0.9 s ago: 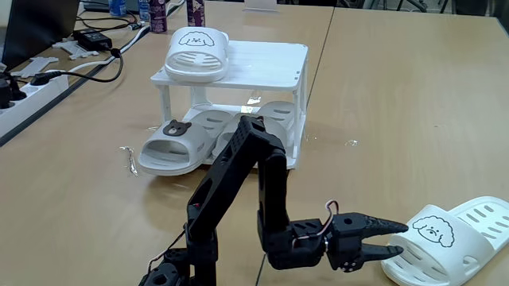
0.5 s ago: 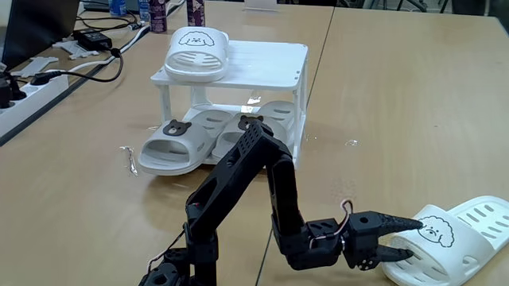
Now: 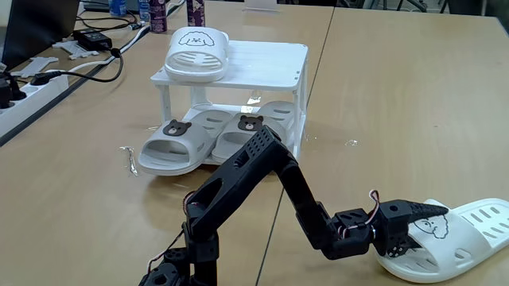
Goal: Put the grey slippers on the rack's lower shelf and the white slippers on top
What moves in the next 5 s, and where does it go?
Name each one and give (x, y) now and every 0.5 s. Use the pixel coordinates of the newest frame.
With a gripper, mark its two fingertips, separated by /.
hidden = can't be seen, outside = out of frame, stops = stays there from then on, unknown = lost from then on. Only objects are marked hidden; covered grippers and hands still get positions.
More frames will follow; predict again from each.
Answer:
white slipper with dog drawing: (447, 240) (453, 232) (443, 160) (433, 89) (364, 45) (273, 28) (261, 41) (262, 53) stops
gripper: (450, 211)/(445, 229) (462, 202)/(458, 217) (468, 159)/(467, 160) (454, 64)/(454, 65) (351, 7)/(350, 8) outside (260, 17)/(260, 17) (265, 31)/(265, 32) (261, 30)/(256, 51) (252, 21)/(248, 40) (224, 10)/(224, 10)

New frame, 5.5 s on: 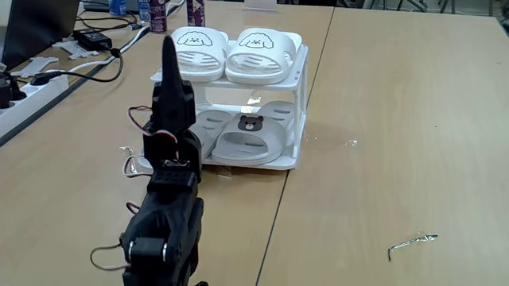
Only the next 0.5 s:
gripper: (169, 35)/(169, 35) (139, 86)/(139, 86)

